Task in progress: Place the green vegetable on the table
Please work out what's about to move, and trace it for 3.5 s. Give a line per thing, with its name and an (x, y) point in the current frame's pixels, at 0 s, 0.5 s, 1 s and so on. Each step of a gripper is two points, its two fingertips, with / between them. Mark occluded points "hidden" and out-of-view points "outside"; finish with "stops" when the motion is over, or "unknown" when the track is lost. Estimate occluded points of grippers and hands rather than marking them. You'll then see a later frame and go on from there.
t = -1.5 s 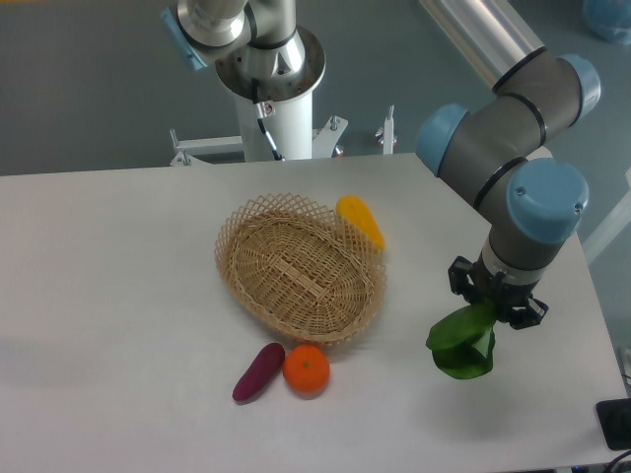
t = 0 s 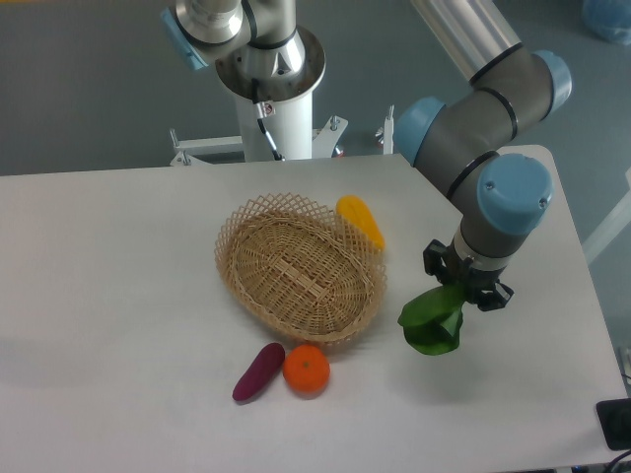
green bok choy: (438, 313) (436, 308) (431, 305) (426, 303) stops
gripper: (460, 300)/(448, 292) (467, 295)/(456, 287) (466, 288)/(444, 272) (485, 293)/(441, 263) (512, 295)/(464, 264) (554, 288)/(502, 254) (579, 309)/(526, 272) (572, 312)/(518, 277)

